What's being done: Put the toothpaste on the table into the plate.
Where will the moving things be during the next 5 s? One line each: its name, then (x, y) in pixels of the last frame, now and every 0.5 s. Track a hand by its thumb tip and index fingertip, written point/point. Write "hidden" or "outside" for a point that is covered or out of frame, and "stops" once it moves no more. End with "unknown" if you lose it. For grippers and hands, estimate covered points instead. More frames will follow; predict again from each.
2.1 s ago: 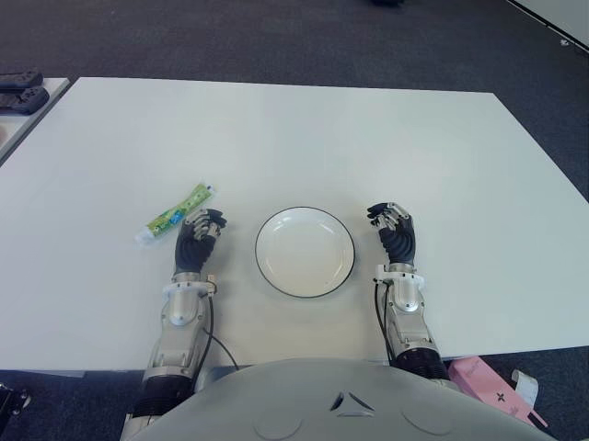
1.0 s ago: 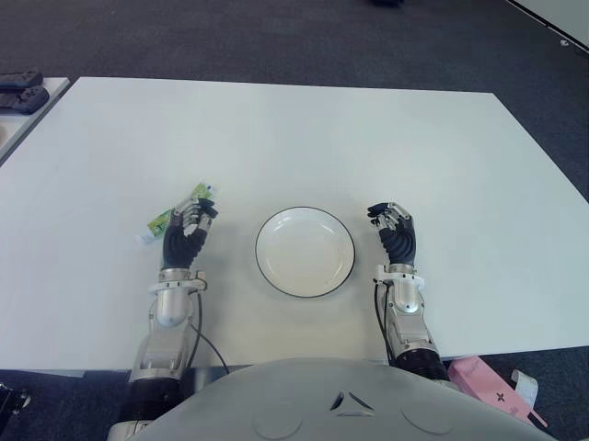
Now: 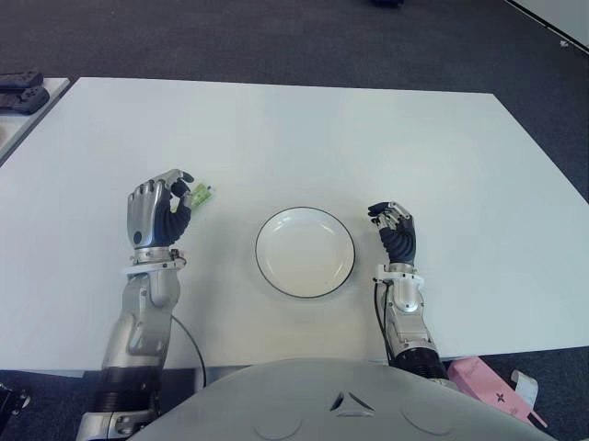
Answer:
green toothpaste tube: (176, 214) (176, 214) (176, 214) (176, 214) (175, 213) (170, 207) (169, 206) (165, 206) (150, 214) (140, 229) (142, 238)
left robot hand: (188, 188)/(193, 179) (197, 190)/(193, 175) (205, 191)/(193, 171) (213, 195)/(197, 172) (216, 201)/(205, 182) (215, 204)/(208, 189) (215, 205)/(209, 190) (210, 203)/(206, 186) (198, 201)/(198, 184) (192, 201)/(196, 189) (192, 201)/(199, 186)

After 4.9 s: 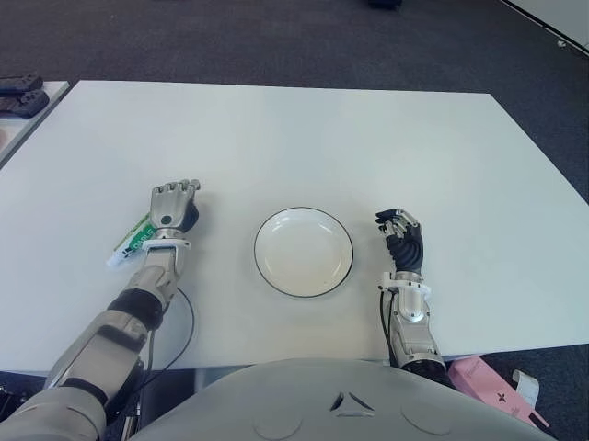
left robot hand: (192, 201)/(199, 186) (192, 201)/(199, 186) (187, 196)/(193, 182) (166, 176)/(169, 164) (154, 173)/(145, 156) (142, 171)/(121, 148) (143, 195)/(121, 175) (143, 218)/(129, 197) (147, 232)/(138, 213) (154, 240)/(146, 221) (160, 241)/(151, 221)

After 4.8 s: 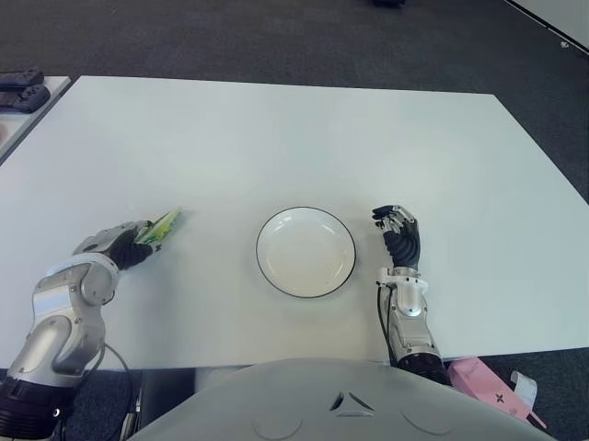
left robot hand: (159, 243)/(150, 224) (162, 238)/(152, 217) (164, 232)/(155, 209) (167, 226)/(157, 202) (168, 226)/(162, 200) (170, 226)/(167, 199) (168, 226)/(166, 202) (164, 227)/(164, 206) (162, 227)/(161, 209) stops

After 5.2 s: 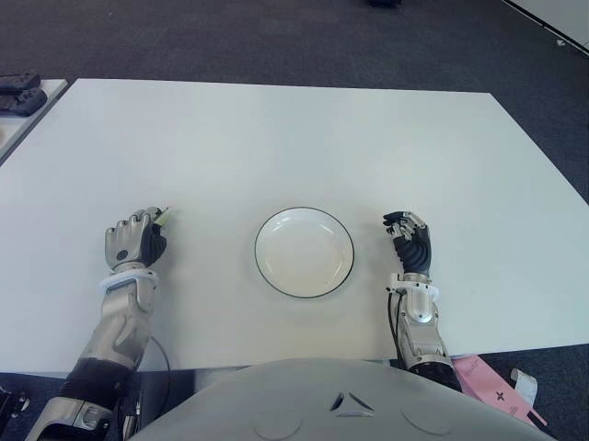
green toothpaste tube: (139, 243) (137, 231) (136, 209) (155, 192) (185, 181) (231, 184) (262, 202) (283, 218) (293, 232) (293, 245) (295, 250)
left robot hand: (160, 230)/(160, 212) (162, 214)/(157, 197) (163, 194)/(158, 174) (181, 180)/(179, 157) (211, 173)/(213, 149) (255, 179)/(263, 158) (288, 200)/(298, 181) (307, 219)/(318, 203) (315, 236)/(327, 221) (315, 249)/(327, 234) (316, 255)/(327, 232)

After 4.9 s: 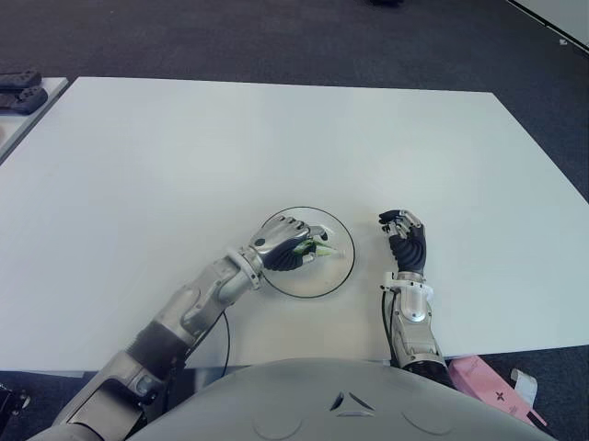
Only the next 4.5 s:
left robot hand: (315, 254)/(327, 236) (322, 260)/(328, 215) (317, 245)/(315, 190) (301, 216)/(283, 161) (268, 208)/(242, 174) (246, 198)/(221, 182) (241, 199)/(224, 185) (235, 198)/(228, 188) (225, 196)/(231, 187) (228, 199)/(237, 191)

